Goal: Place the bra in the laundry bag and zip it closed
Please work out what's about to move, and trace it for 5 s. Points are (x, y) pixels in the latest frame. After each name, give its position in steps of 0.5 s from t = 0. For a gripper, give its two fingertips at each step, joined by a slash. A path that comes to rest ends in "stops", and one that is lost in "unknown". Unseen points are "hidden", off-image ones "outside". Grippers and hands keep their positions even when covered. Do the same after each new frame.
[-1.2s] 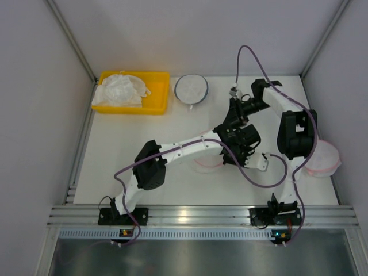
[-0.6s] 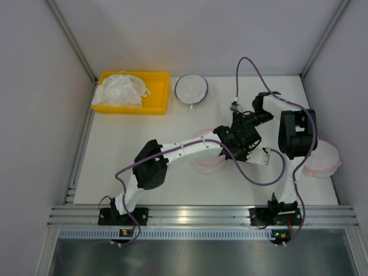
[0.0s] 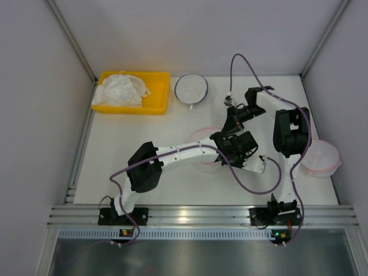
white mesh laundry bag with pink zipper: (207, 150) (210, 152) (211, 152) (212, 147) (213, 150) (213, 151) (213, 151) (212, 147) (214, 140) (235, 114) (233, 94)
robot's left gripper: (231, 159)/(231, 159) (232, 162)/(232, 162) (235, 157)/(235, 157) (232, 161)/(232, 161) (233, 164)/(233, 164) (237, 156)/(237, 156) (235, 155)/(235, 155) (229, 158)/(229, 158) (233, 144)/(232, 163) (208, 96)/(220, 113) (152, 83)/(171, 88)
robot's right gripper: (220, 136)/(220, 136) (219, 134)/(225, 137) (228, 149)/(230, 150) (226, 136)/(226, 136) (226, 131)/(231, 134) (235, 138)/(239, 143) (227, 142)/(227, 142) (227, 139)/(227, 139) (228, 131)/(228, 131) (247, 109)/(247, 109) (242, 97)/(242, 97)

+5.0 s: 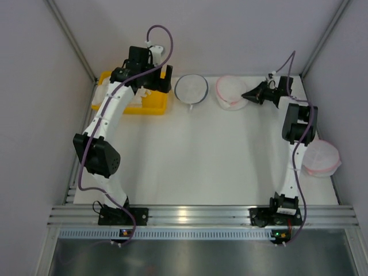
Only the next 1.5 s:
robot's left gripper: (152, 84)/(170, 88) (152, 89)/(170, 93) (155, 93)/(171, 95) (154, 110)/(171, 111)
robot's right gripper: (241, 96)/(241, 96) (235, 89)/(239, 97) (252, 97)/(262, 99) (241, 133)/(252, 133)

